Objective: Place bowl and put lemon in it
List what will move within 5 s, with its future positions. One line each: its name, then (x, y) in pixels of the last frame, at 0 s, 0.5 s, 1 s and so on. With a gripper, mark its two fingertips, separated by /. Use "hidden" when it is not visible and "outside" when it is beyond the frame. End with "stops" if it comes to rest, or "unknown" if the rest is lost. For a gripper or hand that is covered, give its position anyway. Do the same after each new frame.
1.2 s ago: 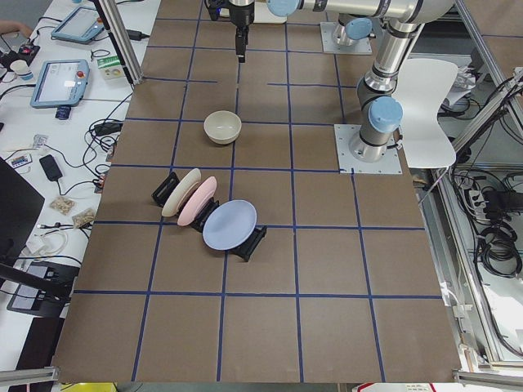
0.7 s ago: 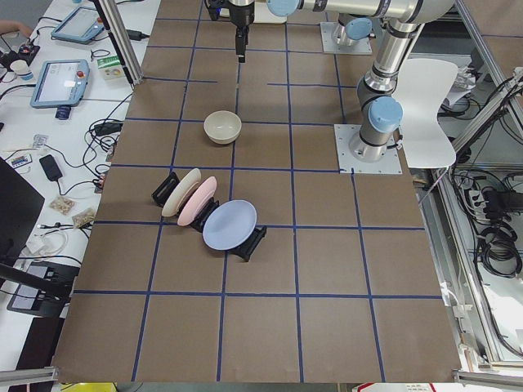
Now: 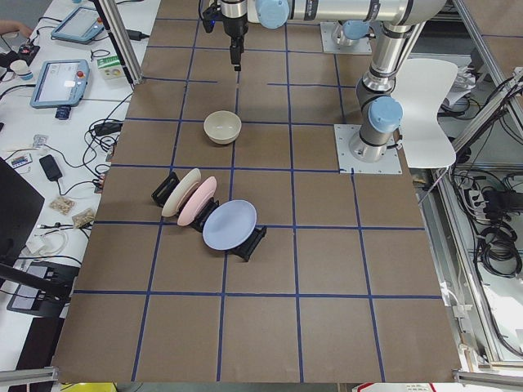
cream bowl: (222, 127) (222, 127) (222, 127) (222, 127) (222, 124) (224, 101) (225, 78) (228, 77) (230, 77) stops
right gripper: (238, 71)/(236, 65) (224, 101)/(219, 96) (222, 118)/(217, 114) (222, 133)/(217, 129) (222, 143)/(218, 139) (224, 118)/(222, 114) (226, 93)/(225, 89) (227, 90)/(226, 86) (227, 89)/(226, 85) (229, 87)/(227, 82) (236, 80)/(234, 75)

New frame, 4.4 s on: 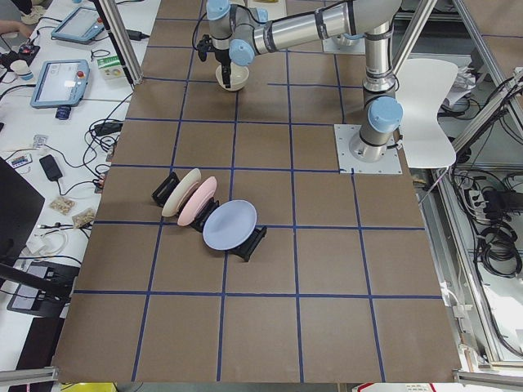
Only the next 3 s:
right gripper: (228, 88)/(226, 83) (235, 81)/(233, 76) (242, 74)/(240, 68) (247, 69)/(245, 63) stops
left gripper: outside outside outside (230, 75)/(229, 67) (232, 73)/(231, 64) (235, 70)/(234, 61) (242, 56)/(241, 48)

